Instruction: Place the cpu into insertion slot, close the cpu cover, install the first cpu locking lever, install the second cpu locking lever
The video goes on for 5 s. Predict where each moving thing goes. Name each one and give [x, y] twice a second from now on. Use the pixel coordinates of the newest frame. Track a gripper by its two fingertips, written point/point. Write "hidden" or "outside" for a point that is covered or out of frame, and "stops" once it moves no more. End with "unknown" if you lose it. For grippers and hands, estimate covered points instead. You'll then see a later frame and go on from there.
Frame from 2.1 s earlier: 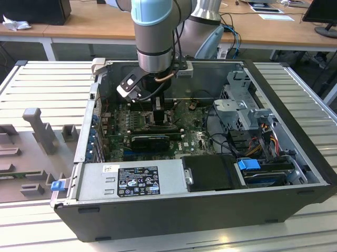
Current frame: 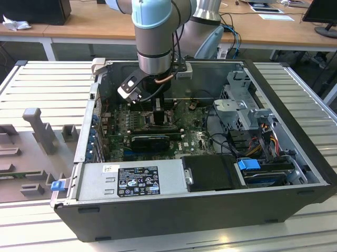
gripper: [159, 126]/[158, 115] [159, 126]/[158, 113] [159, 123]/[159, 113] [159, 120]/[159, 116] [159, 118]/[159, 117] [159, 115]/[159, 115] [162, 114]/[162, 114] [162, 113]/[162, 113] [163, 108]/[162, 108] [165, 108]/[165, 108] [166, 107]/[166, 107]

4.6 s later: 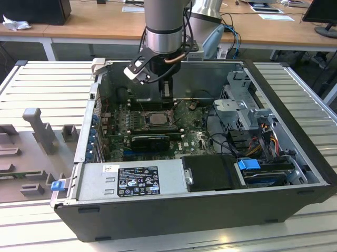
gripper: [166, 108]/[166, 108] [166, 107]/[166, 107] [167, 107]/[167, 107] [169, 107]/[169, 107] [170, 107]/[170, 107] [172, 107]/[172, 107] [173, 107]/[173, 107] [175, 107]/[175, 106] [179, 106]/[179, 106] [182, 106]/[182, 106] [184, 106]/[184, 106]

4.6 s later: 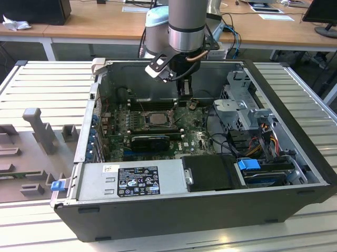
gripper: [182, 106]/[182, 106] [184, 106]/[184, 106] [186, 106]/[186, 106] [187, 106]/[187, 106] [190, 105]/[190, 105] [195, 105]/[195, 105] [194, 107]/[194, 107] [192, 107]/[192, 107] [191, 107]/[191, 107] [190, 107]/[190, 107] [188, 107]/[188, 107]

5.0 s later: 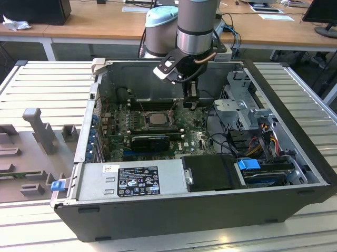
metal CPU socket cover: [176, 111] [175, 110] [174, 110] [173, 110] [172, 110] [172, 110] [172, 110] [171, 110] [171, 110] [170, 110] [166, 113]
gripper: [188, 107]/[188, 107] [186, 108]/[186, 107] [184, 108]/[184, 107] [182, 108]/[182, 107] [182, 108]/[182, 107] [181, 108]/[181, 107] [181, 108]/[181, 108] [180, 108]/[180, 108] stops

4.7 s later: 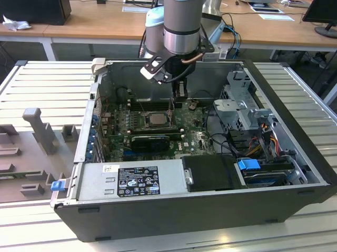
metal CPU socket cover: [170, 110] [163, 115] [159, 118] stops
gripper: [178, 108]/[178, 108] [177, 108]/[177, 108] [174, 108]/[174, 108] [170, 112]/[170, 111] [162, 114]/[162, 114] [159, 117]/[159, 116] [155, 118]/[155, 118] [153, 120]/[153, 120] [153, 118]/[153, 118] [158, 118]/[158, 118] [160, 118]/[160, 117]

